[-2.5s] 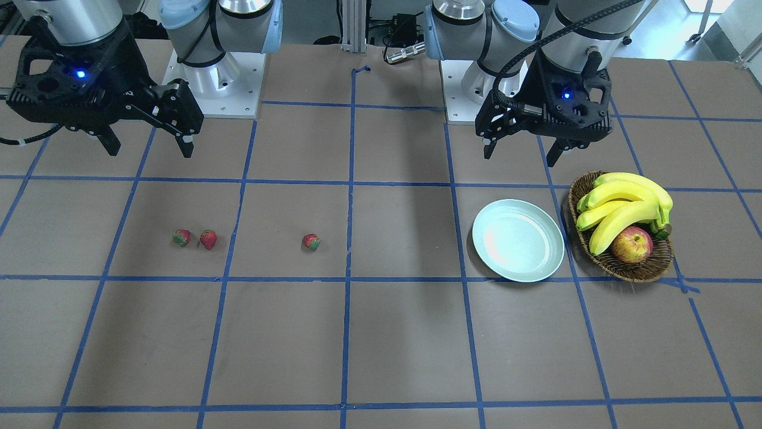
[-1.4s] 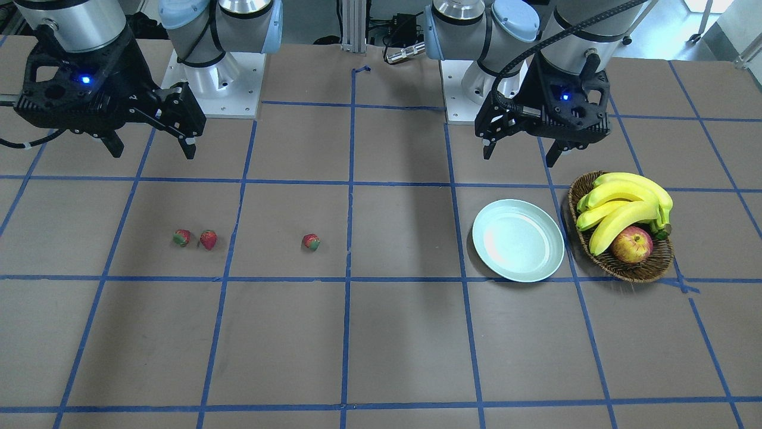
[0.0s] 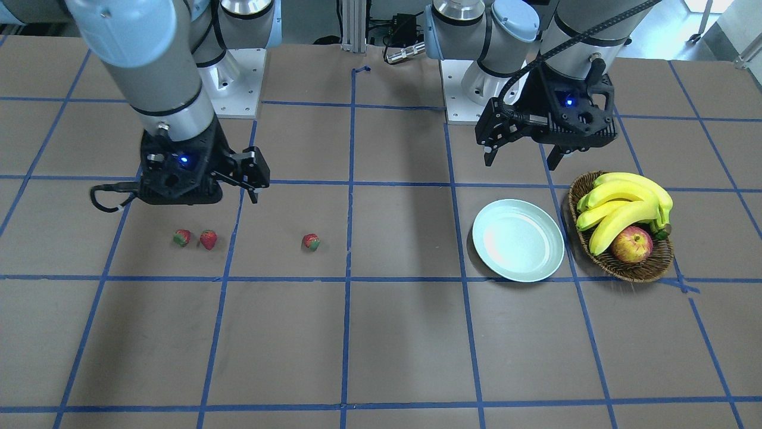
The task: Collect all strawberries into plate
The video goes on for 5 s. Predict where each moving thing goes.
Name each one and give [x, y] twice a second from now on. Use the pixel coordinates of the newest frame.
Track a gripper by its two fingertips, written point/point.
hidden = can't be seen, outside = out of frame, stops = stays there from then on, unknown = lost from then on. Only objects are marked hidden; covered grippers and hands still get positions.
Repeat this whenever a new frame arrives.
red strawberry: [311, 242] [311, 242] [311, 242] [320, 241] [332, 240] [345, 239] [363, 234] [381, 228] [388, 226] stops
robot's left gripper: [546, 167]/[489, 164] [546, 167]/[489, 164] [547, 167]/[490, 164] [548, 167]/[491, 164] [548, 167]/[491, 163] [548, 167]/[491, 164] [548, 168]/[491, 164] [548, 168]/[491, 164] [547, 168]/[491, 164] [533, 172]/[479, 171] [473, 192]/[426, 199]
robot's right gripper: [249, 197]/[191, 198] [303, 221]/[257, 220] [326, 233]/[285, 232] [326, 235]/[298, 235] [319, 239]/[306, 239] [355, 232]/[342, 231] [394, 218]/[381, 218] [401, 218]/[379, 217] [379, 224]/[337, 221] [290, 224]/[245, 220] [238, 226]/[195, 225]

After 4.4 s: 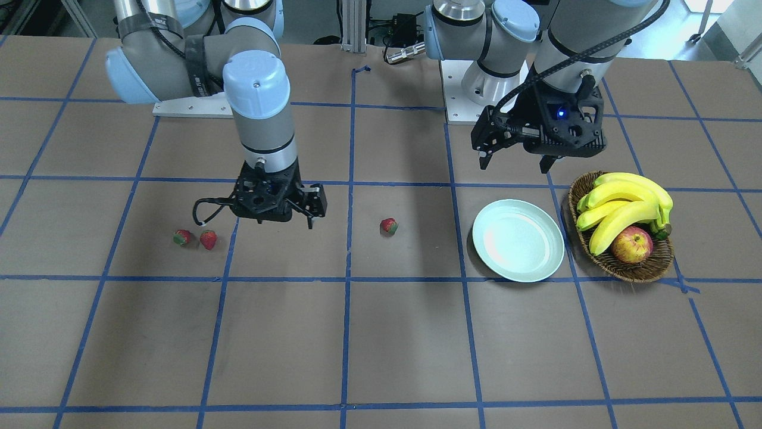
red strawberry: [388, 226] [388, 226] [388, 226] [388, 226] [388, 226] hidden hidden hidden hidden [536, 249] [551, 251]
red strawberry: [208, 238] [208, 238] [208, 238] [208, 238] [209, 238] [212, 237] [224, 236] [243, 234] [297, 236] [358, 238] [383, 236]
robot's left gripper: [540, 170]/[485, 167] [494, 186]/[444, 190] [428, 203]/[389, 216] [412, 213]/[378, 231] [407, 216]/[376, 235] [405, 218]/[377, 237] [387, 219]/[370, 229] [387, 224]/[376, 228] [466, 241]/[453, 243] [549, 244]/[536, 244] [554, 247]/[542, 247]
robot's right gripper: [313, 226]/[268, 221] [248, 225]/[204, 223] [237, 233]/[198, 233] [235, 239]/[200, 240] [228, 238]/[200, 239] [222, 236]/[208, 236] [221, 235]/[205, 235] [243, 232]/[228, 231] [306, 231]/[291, 229] [372, 235]/[358, 235] [394, 234]/[380, 233]

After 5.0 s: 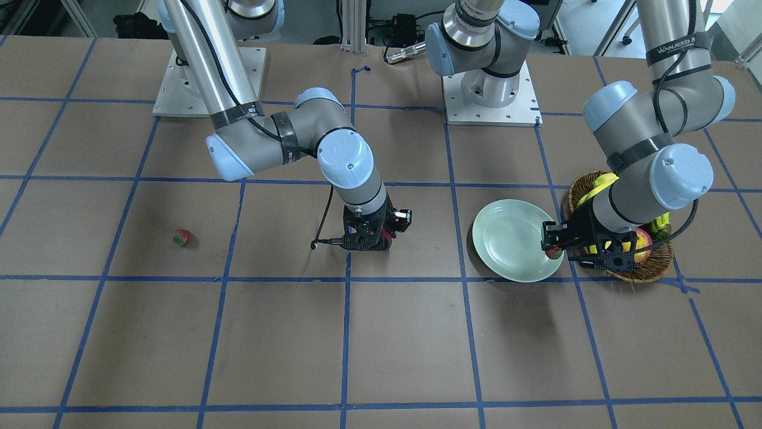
red strawberry: [386, 236] [387, 238] [387, 238] [387, 238] [387, 238] [387, 239] [387, 240] [413, 247] [449, 256] [485, 265] [498, 259]
robot's left gripper: [554, 247]/[541, 246] [550, 244]/[537, 243] [544, 241]/[505, 241] [482, 233]/[441, 234] [438, 233]/[397, 231] [412, 236]/[377, 235] [398, 239]/[373, 241] [391, 242]/[377, 244] [423, 259]/[408, 260] [488, 267]/[473, 266] [518, 254]/[504, 252]
robot's right gripper: [394, 234]/[380, 233] [401, 232]/[361, 231] [326, 234]/[281, 232] [250, 237]/[203, 235] [209, 239]/[164, 241] [206, 236]/[165, 241] [203, 236]/[171, 240] [192, 239]/[177, 241] [196, 241]/[180, 242] [270, 241]/[254, 240] [362, 242]/[347, 240]

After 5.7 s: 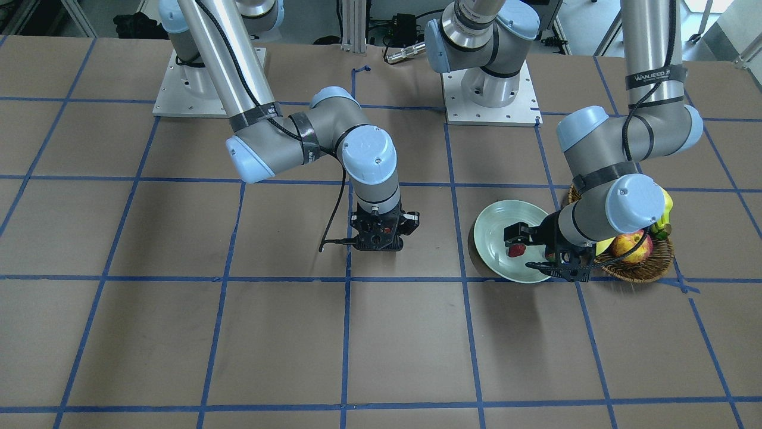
robot's left gripper: [542, 250]/[509, 244] [556, 253]/[516, 246] [531, 244]/[489, 239] [447, 230]/[406, 216] [407, 228]/[373, 212] [402, 240]/[368, 223] [398, 245]/[367, 230] [390, 243]/[375, 236] [391, 245]/[379, 239] [442, 265]/[426, 261] [527, 270]/[511, 268]
robot's right gripper: [395, 238]/[381, 238] [402, 232]/[368, 233] [348, 226]/[308, 226] [265, 199]/[212, 192] [236, 185]/[180, 175] [228, 183]/[168, 173] [227, 169]/[166, 159] [229, 159]/[166, 154] stops

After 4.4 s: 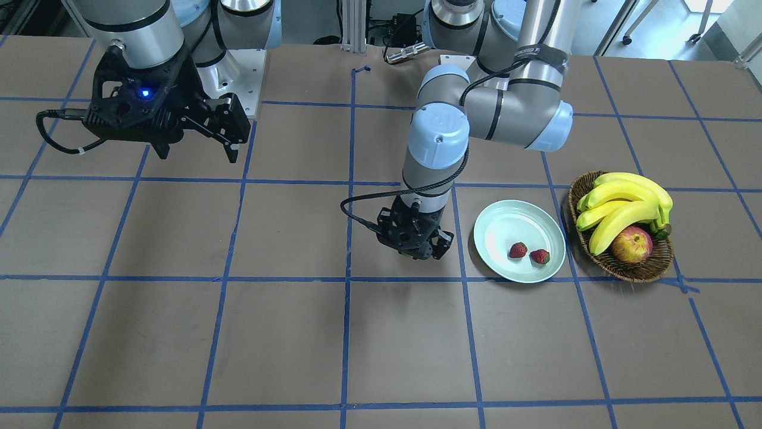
robot's left gripper: [419, 259]/[404, 254] [512, 272]/[496, 269] [529, 257]/[515, 256] [517, 251]/[503, 249] [525, 245]/[492, 242] [540, 223]/[498, 220] [562, 166]/[512, 162] [541, 150]/[484, 148] [529, 153]/[472, 151] stops

